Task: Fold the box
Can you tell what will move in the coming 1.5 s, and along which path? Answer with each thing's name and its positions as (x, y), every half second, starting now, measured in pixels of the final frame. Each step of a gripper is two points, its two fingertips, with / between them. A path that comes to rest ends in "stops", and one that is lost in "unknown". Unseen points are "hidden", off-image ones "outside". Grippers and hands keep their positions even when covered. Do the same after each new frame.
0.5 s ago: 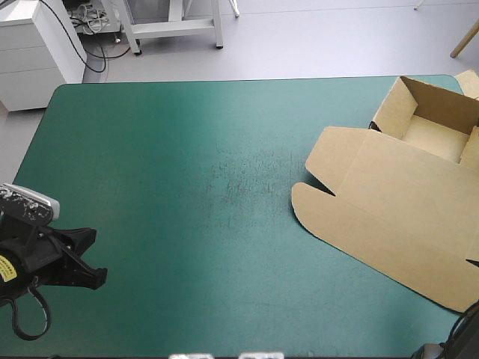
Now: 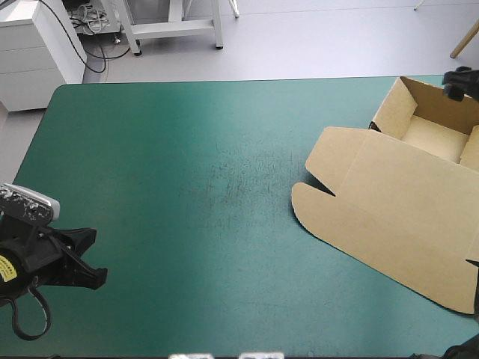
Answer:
left gripper: (96, 232)/(106, 273) (102, 234)/(110, 275) (102, 248)/(110, 303) (100, 278)/(111, 346)
right gripper: (445, 90)/(445, 79) (351, 143)/(372, 128) (373, 233)/(393, 203) (378, 280)/(403, 235)

